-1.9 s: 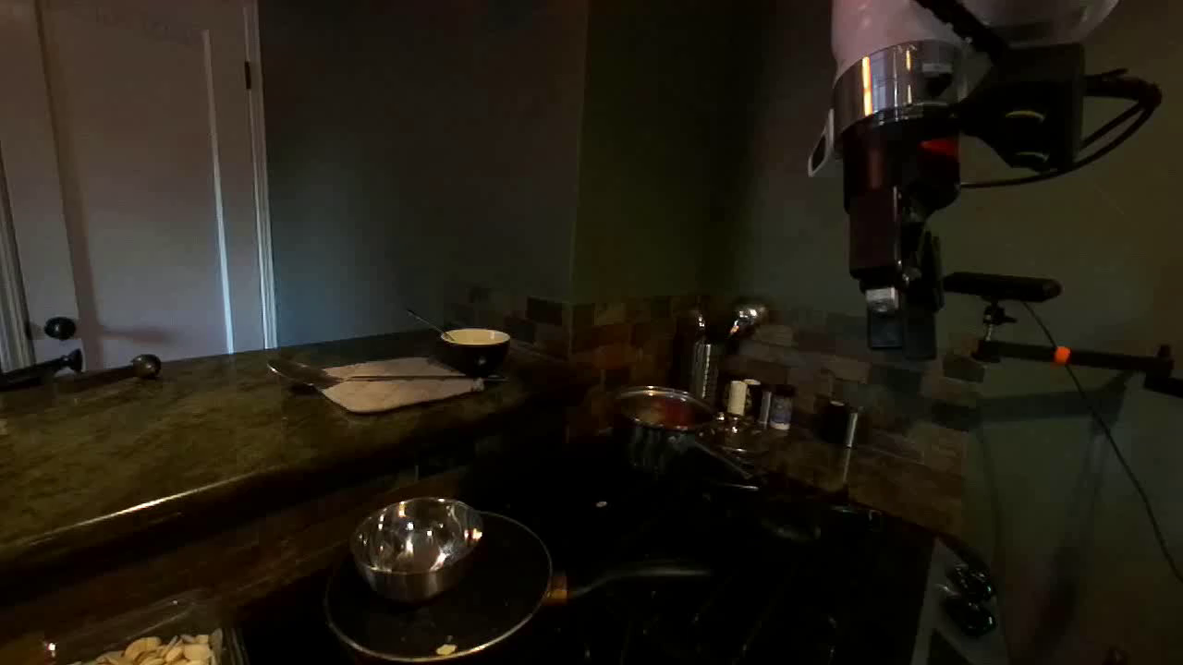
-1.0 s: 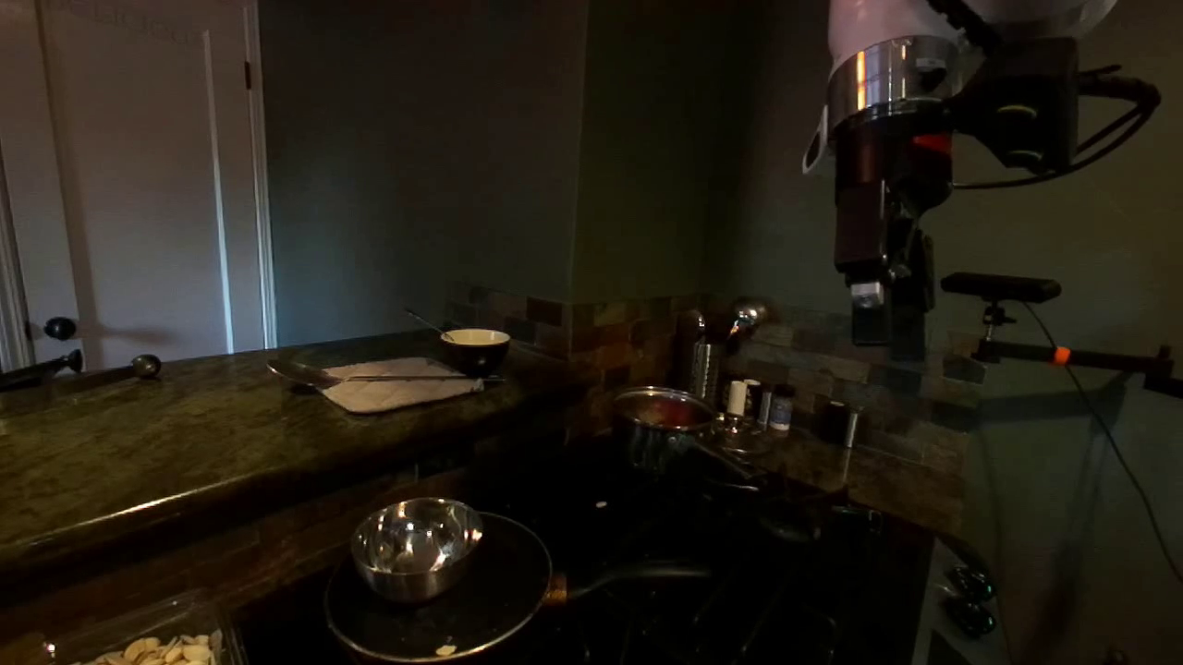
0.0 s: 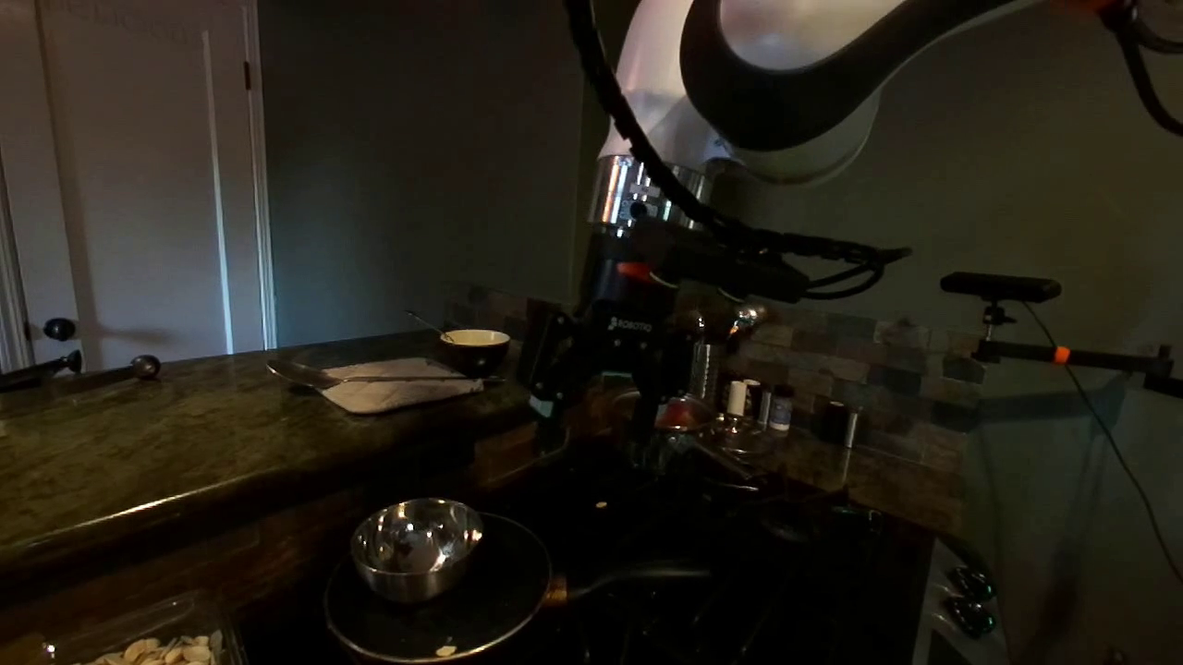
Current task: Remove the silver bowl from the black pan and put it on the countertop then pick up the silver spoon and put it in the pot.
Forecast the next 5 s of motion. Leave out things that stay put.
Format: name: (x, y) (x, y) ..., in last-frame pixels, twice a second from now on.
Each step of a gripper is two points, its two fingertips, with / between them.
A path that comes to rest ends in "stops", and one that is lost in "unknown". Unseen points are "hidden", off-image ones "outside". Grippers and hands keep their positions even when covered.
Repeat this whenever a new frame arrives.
silver bowl: (418, 549) (418, 549) (418, 549) (418, 549) (418, 549) (418, 549) (411, 550) (390, 489) (367, 418) (352, 377) (342, 348)
gripper: (637, 441)/(551, 445) (620, 434)/(532, 433) (617, 441)/(530, 442) (555, 493)/(458, 494) (539, 539)/(449, 546) (516, 552)/(434, 552) (480, 565)/(450, 565) (466, 529)/(463, 529) (445, 430)/(442, 429) (441, 422)/(438, 421) (395, 364)/(393, 362)

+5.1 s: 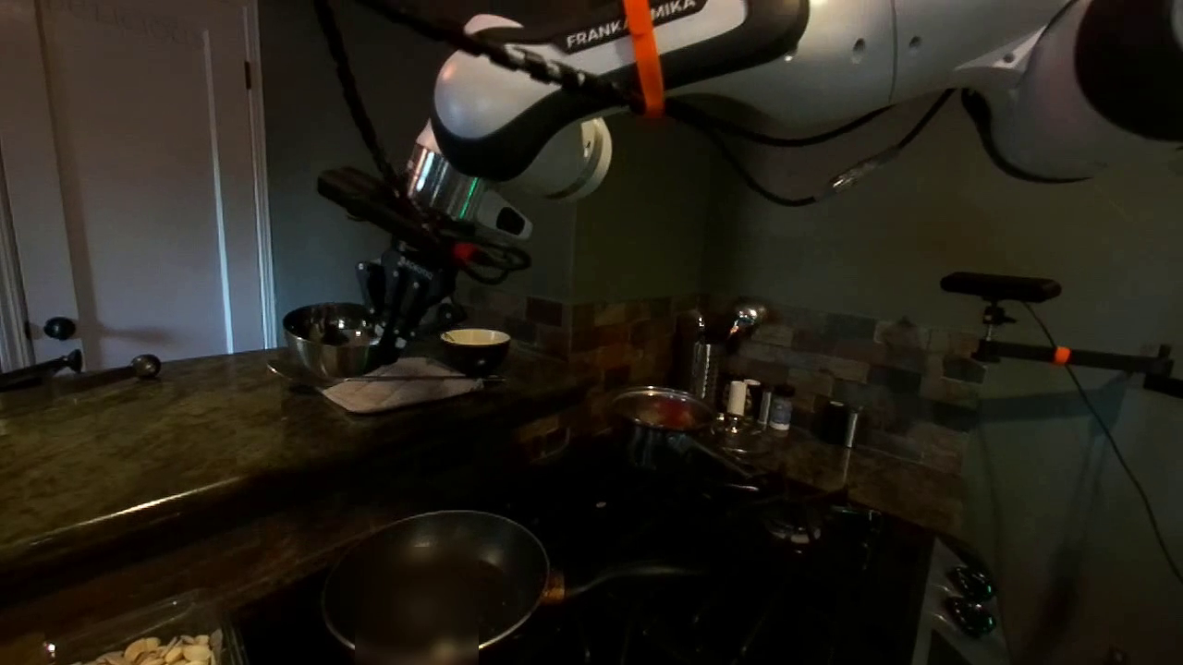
silver bowl: (340, 344) (290, 377) (277, 389) (282, 391) stops
gripper: (389, 363)/(387, 362) (329, 396)/(328, 395) (289, 400)/(288, 398) (292, 403)/(290, 402) (310, 415)/(309, 414) (314, 424)/(306, 412) (338, 360)/(313, 327) (449, 301)/(419, 268) (475, 318)/(440, 290) (492, 325)/(442, 306) (475, 332)/(421, 313)

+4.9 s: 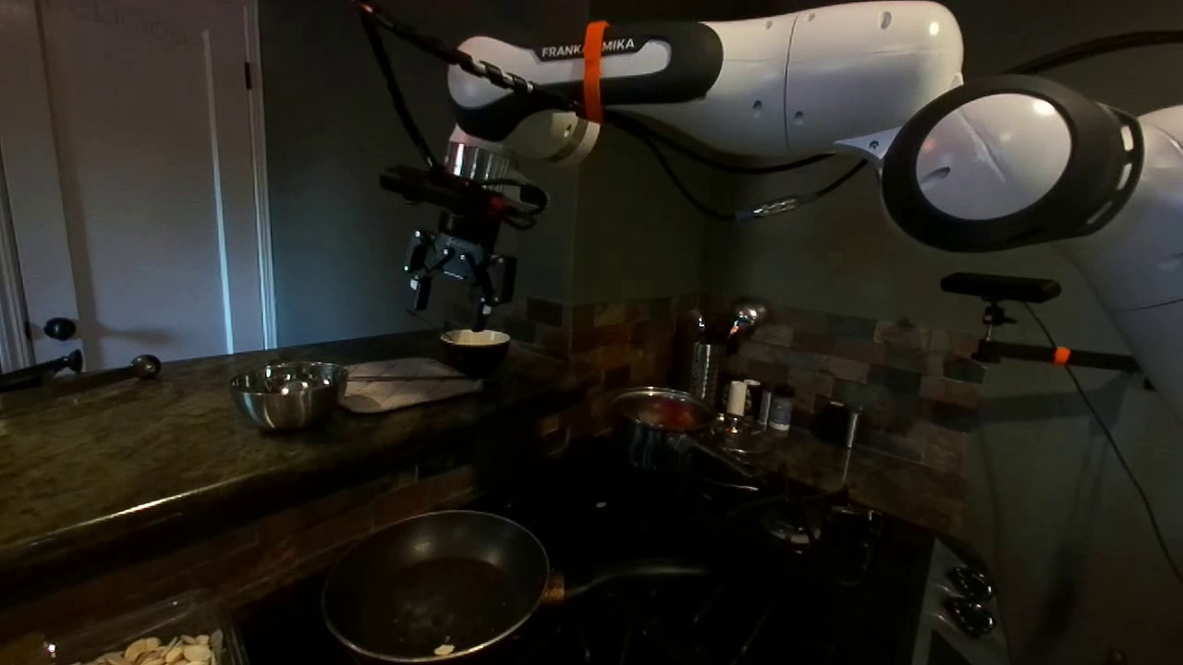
gripper: (479, 331)/(425, 312) (465, 333)/(417, 314) (438, 353)/(415, 326) (442, 370)/(439, 340) (430, 380)/(433, 349) (429, 379)/(432, 349) (435, 397)/(441, 369) (436, 398)/(450, 371) (446, 408)/(467, 384) (440, 410)/(462, 387) (423, 393)/(447, 371)

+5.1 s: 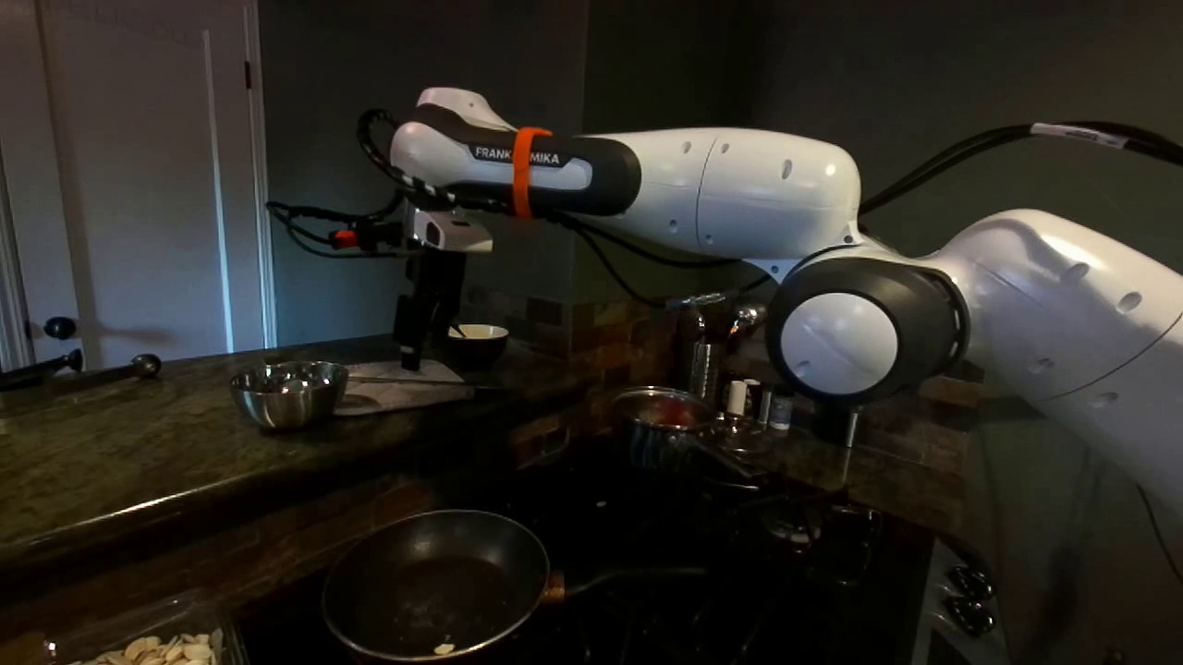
gripper: (415, 371)/(441, 349) (415, 373)/(439, 349) (424, 397)/(443, 376) (417, 394)/(442, 369) (395, 390)/(420, 364) (386, 399)/(411, 367) (383, 415)/(408, 382) (380, 409)/(406, 377) (419, 378)/(443, 352) (425, 393)/(442, 372) (422, 403)/(437, 385)

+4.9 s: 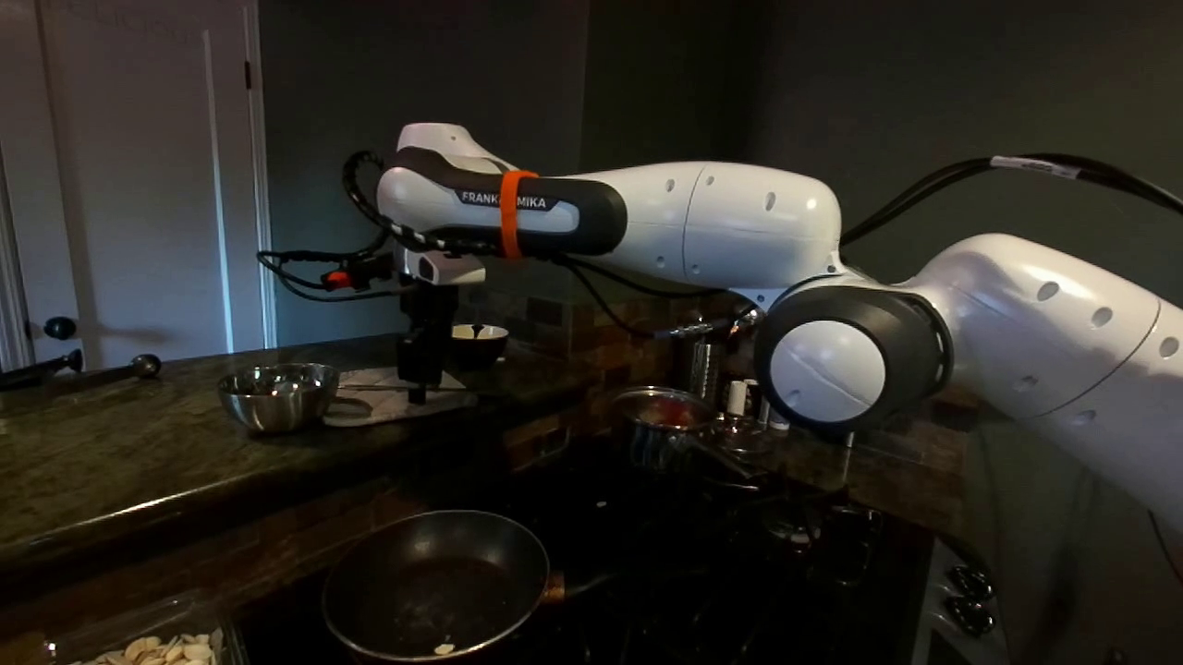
long silver serving spoon: (372, 388) (372, 388) (372, 388) (372, 388) (372, 388) (376, 388) (379, 385) (382, 372) (379, 337) (379, 302) (367, 259)
gripper: (421, 402)/(436, 384) (426, 402)/(442, 384) (424, 400)/(445, 375) (426, 397)/(448, 374) (428, 404)/(445, 387) (430, 401)/(440, 392) (432, 398)/(437, 394) (429, 371)/(434, 368) (427, 333)/(432, 331) (431, 305)/(436, 303) (420, 259)/(425, 259)

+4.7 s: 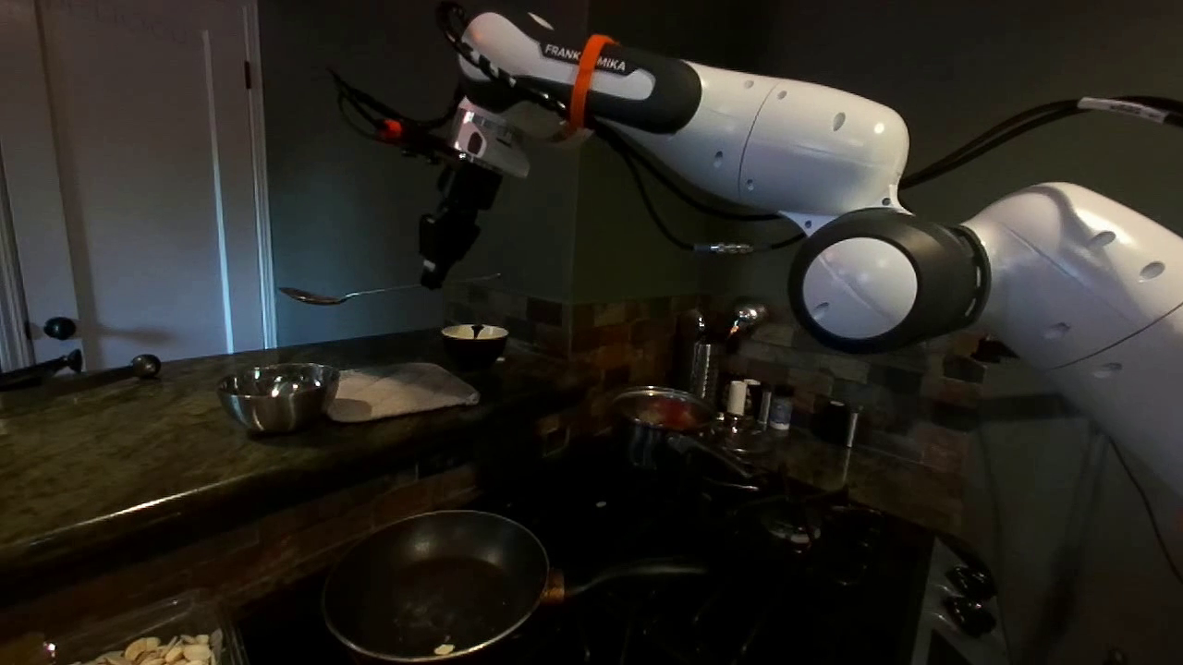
long silver serving spoon: (379, 290) (361, 243) (348, 212) (355, 211) (366, 214) (366, 200) (364, 186) (376, 213) (408, 227) (402, 231) (390, 234)
gripper: (431, 289)/(436, 288) (414, 242)/(419, 242) (403, 214)/(408, 214) (413, 212)/(418, 212) (418, 216)/(424, 216) (417, 198)/(423, 197) (406, 183)/(412, 184) (448, 200)/(452, 203) (482, 208)/(485, 211) (483, 207)/(486, 210) (479, 224)/(480, 228)

